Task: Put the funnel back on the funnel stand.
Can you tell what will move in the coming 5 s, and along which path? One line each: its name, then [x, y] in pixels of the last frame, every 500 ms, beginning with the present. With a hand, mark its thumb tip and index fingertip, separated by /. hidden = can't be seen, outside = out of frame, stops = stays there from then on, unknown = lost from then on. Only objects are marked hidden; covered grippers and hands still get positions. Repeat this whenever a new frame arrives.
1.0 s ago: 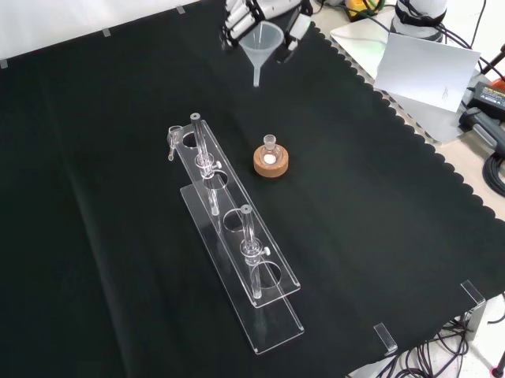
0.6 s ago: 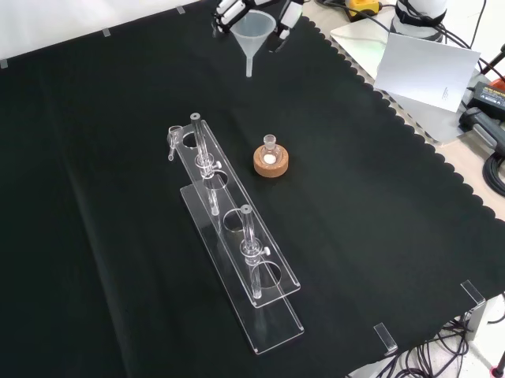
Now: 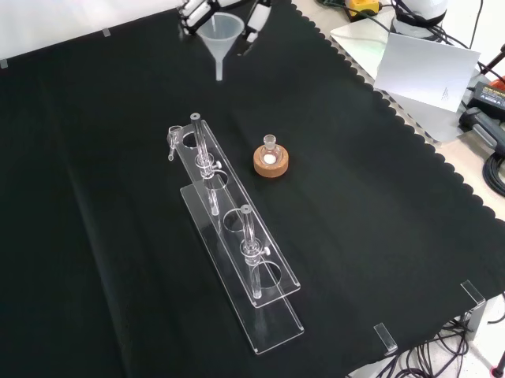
translucent plastic funnel: [220, 37] [189, 64] [180, 89] [179, 99] [182, 109] [186, 122] [188, 129] stops
five-fingered robot hand: [241, 54]/[185, 37] [211, 81]/[153, 65] [204, 105]/[144, 93] [204, 115]/[145, 105] [208, 124]/[149, 116] [212, 129]/[151, 125] [220, 123]/[155, 117] [230, 110]/[161, 98] [251, 78]/[185, 62] [272, 49]/[211, 29] [274, 43]/[217, 21]

